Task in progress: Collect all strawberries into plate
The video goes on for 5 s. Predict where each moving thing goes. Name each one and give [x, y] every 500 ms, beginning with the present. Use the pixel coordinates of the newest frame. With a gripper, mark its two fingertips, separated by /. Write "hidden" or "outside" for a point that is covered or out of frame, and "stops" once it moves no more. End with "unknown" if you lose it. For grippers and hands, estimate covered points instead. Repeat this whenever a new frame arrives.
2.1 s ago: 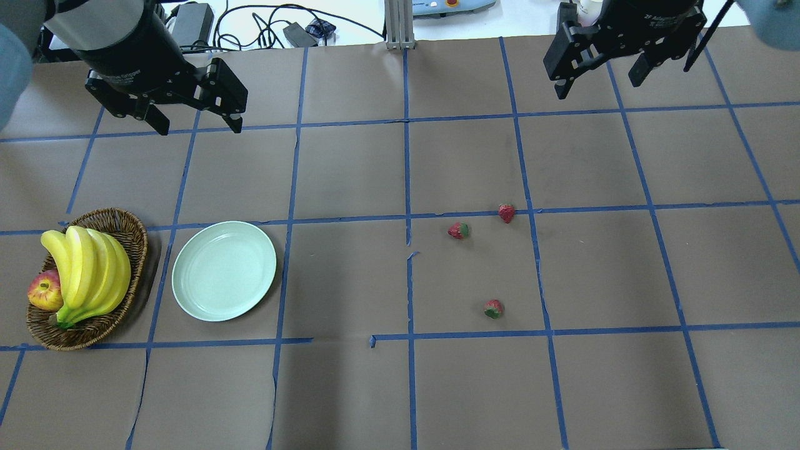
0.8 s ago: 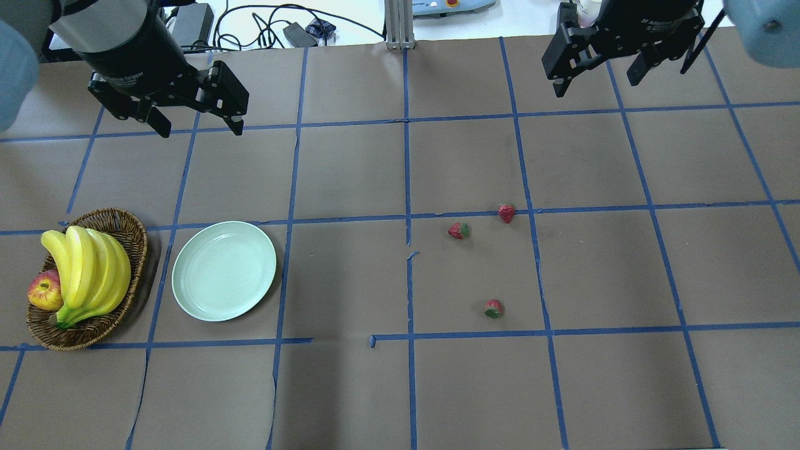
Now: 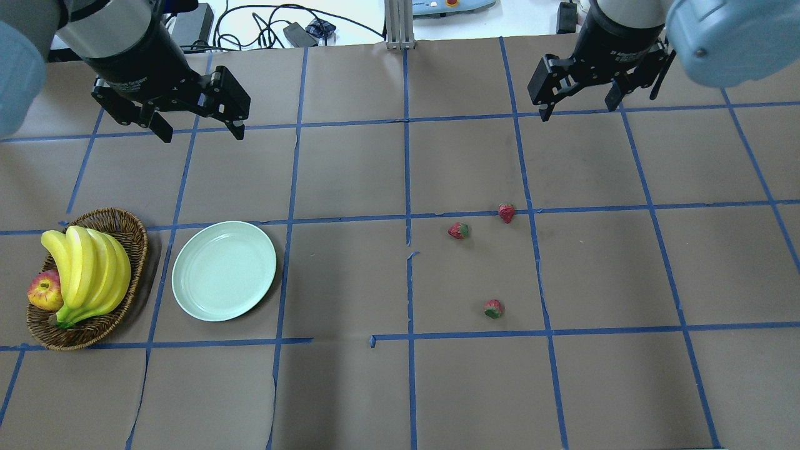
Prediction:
red strawberry: [506, 212] [506, 212] [506, 213] [506, 213] [503, 214] [473, 212] [443, 211] [399, 247] [389, 267] stops
robot's right gripper: [545, 116]/[606, 107] [518, 166]/[567, 159] [507, 211]/[550, 205] [498, 224]/[536, 217] [498, 218]/[527, 213] [503, 211]/[518, 209] [459, 198]/[474, 198] [389, 248]/[405, 248] [377, 259]/[409, 258] [417, 229]/[462, 226] [436, 236]/[479, 232]

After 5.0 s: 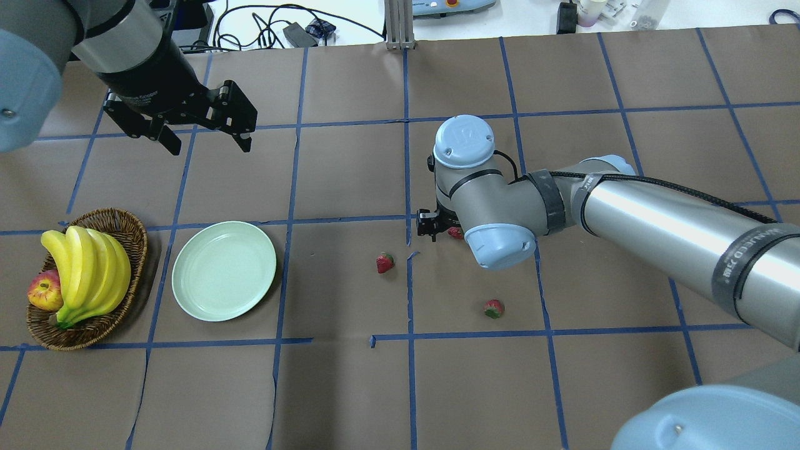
red strawberry: [459, 230] [459, 230] [430, 224] [391, 232] [358, 258] [344, 269] stops
red strawberry: [494, 307] [494, 307] [494, 307] [494, 307] [494, 307] [494, 307] [494, 307] [494, 307] [483, 292] [469, 274] [407, 253]
robot's right gripper: [436, 236]/[479, 232] [442, 237]/[473, 234] [434, 223]/[452, 222] [356, 244]/[375, 246] [335, 274]/[355, 276] [364, 251]/[413, 250] [447, 273]/[496, 264] [467, 309]/[513, 301] [477, 313]/[508, 308] [465, 282]/[482, 280] [381, 230]/[397, 233]

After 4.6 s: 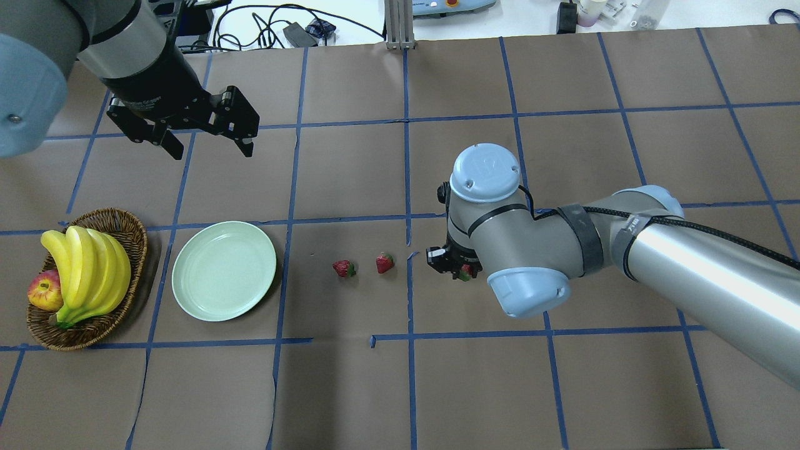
red strawberry: [468, 271] [398, 251] [332, 232] [322, 247] [316, 256] stops
robot's left gripper: [184, 155]/[248, 151] [184, 155]/[248, 151] [184, 155]/[248, 151] [184, 155]/[248, 151] [183, 155]/[247, 151] [182, 154]/[246, 150] [182, 155]/[247, 152] [188, 167]/[251, 162] [225, 198]/[280, 194] [272, 227]/[316, 222] [297, 249]/[332, 241]
robot's right gripper: [456, 273]/[472, 272] [370, 227]/[386, 229] [324, 233]/[339, 236] [300, 250]/[317, 253] [298, 250]/[344, 255] [401, 188]/[455, 190] [503, 150]/[565, 147] [537, 149]/[605, 145] [543, 152]/[611, 148] stops

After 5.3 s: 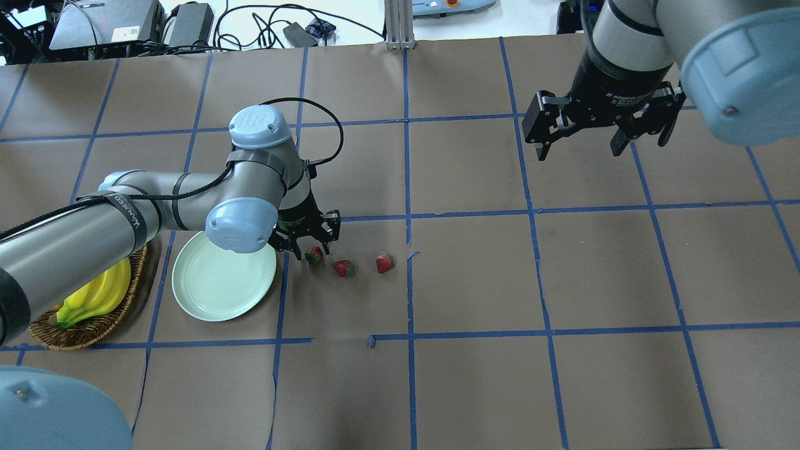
red strawberry: [344, 269] [344, 269] [344, 269] [344, 269] [344, 269] [344, 269] [344, 269] [342, 258] [288, 258] [255, 268] [252, 280]
red strawberry: [315, 256] [309, 254] [294, 237] [261, 269] [227, 301] [222, 306] stops
robot's left gripper: [301, 256]/[327, 250] [297, 263]/[319, 258] [291, 243]/[306, 241] [237, 267]/[254, 266] [233, 275]/[275, 266] [304, 274]/[341, 249] [335, 281]/[363, 255] [341, 265]/[354, 255] [282, 260]/[298, 253] [248, 273]/[266, 267] [273, 269]/[307, 255]

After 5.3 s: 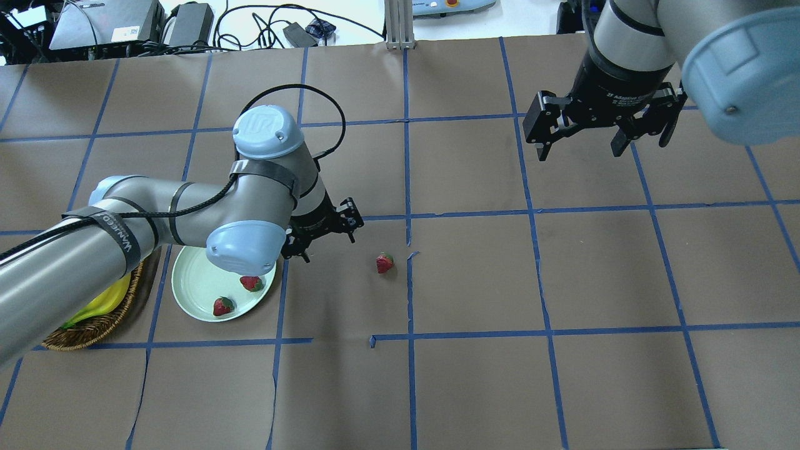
red strawberry: [385, 262] [385, 262] [379, 256] [334, 241] [257, 245] [223, 269] [211, 279] [193, 280] stops
robot's left gripper: [306, 258]/[348, 239] [361, 264]/[398, 250] [375, 268]/[395, 261] [336, 238]/[352, 235] [250, 250]/[267, 249] [210, 268]/[237, 267] [225, 207]/[276, 206] [221, 158]/[280, 160] [200, 147]/[263, 151] [197, 146]/[261, 149] [207, 141]/[270, 139]
robot's right gripper: [543, 154]/[612, 151] [543, 154]/[611, 151] [543, 154]/[612, 151] [544, 154]/[612, 151] [543, 154]/[611, 151] [543, 155]/[611, 151] [542, 155]/[610, 151] [543, 154]/[611, 150] [544, 142]/[612, 139] [545, 132]/[614, 129] [543, 131]/[613, 128]

